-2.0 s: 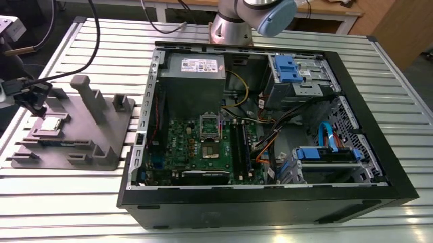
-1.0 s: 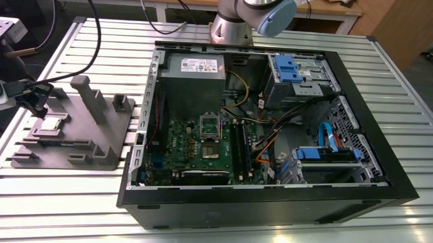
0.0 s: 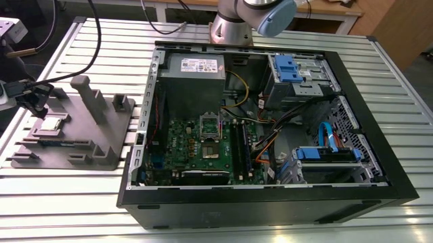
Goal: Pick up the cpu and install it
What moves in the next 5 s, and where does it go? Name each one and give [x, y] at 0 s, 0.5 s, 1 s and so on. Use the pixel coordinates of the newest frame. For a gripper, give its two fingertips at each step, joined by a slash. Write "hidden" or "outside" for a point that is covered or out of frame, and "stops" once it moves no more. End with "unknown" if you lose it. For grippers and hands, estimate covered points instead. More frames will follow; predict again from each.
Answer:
gripper: [46, 121]/[46, 121] [47, 122]/[47, 122] [47, 122]/[47, 122] [47, 122]/[47, 122] [49, 123]/[44, 122] [53, 123]/[40, 122] [56, 123]/[37, 122] [58, 123]/[36, 122] [60, 126]/[38, 124] [62, 128]/[41, 127] [64, 129]/[42, 128]

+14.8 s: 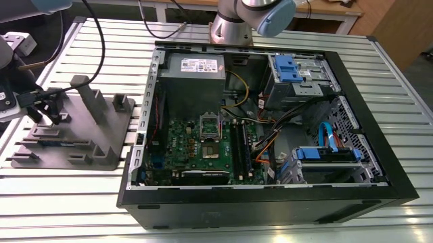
silver square CPU: [47, 120] [47, 119] [45, 117] [41, 114] [36, 109] [31, 104] [26, 99] [21, 93] [13, 85] [7, 77] [2, 70]
gripper: [60, 127]/[44, 126] [60, 127]/[44, 126] [58, 124]/[41, 124] [54, 120]/[37, 119] [50, 116]/[33, 115] [46, 111]/[28, 110] [41, 106]/[23, 105] [36, 100]/[17, 99] [30, 93]/[10, 92] [23, 85]/[3, 84] [17, 79]/outside

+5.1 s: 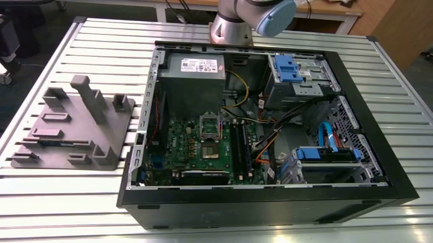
silver square CPU: [1, 69] [1, 69] [0, 68] [0, 68] [0, 68] [4, 68] [9, 68] [15, 69] [22, 69] [28, 69] [35, 69]
gripper: [17, 78]/outside [16, 77]/outside [16, 77]/outside [16, 77]/outside [16, 76]/outside [21, 77]/outside [27, 77]/[6, 76] [33, 77]/[12, 76] [40, 77]/[18, 76] [46, 77]/[24, 76] [52, 78]/[31, 76]

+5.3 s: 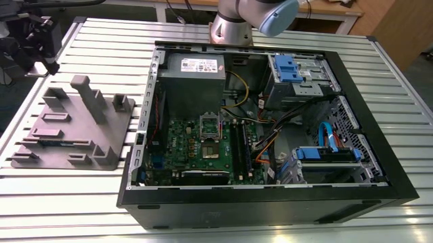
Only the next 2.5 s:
silver square CPU: [39, 70] [45, 70] [48, 69] stops
gripper: [56, 78]/[34, 76] [62, 78]/[41, 77] [65, 78]/[44, 77] [64, 76]/[43, 75] stops

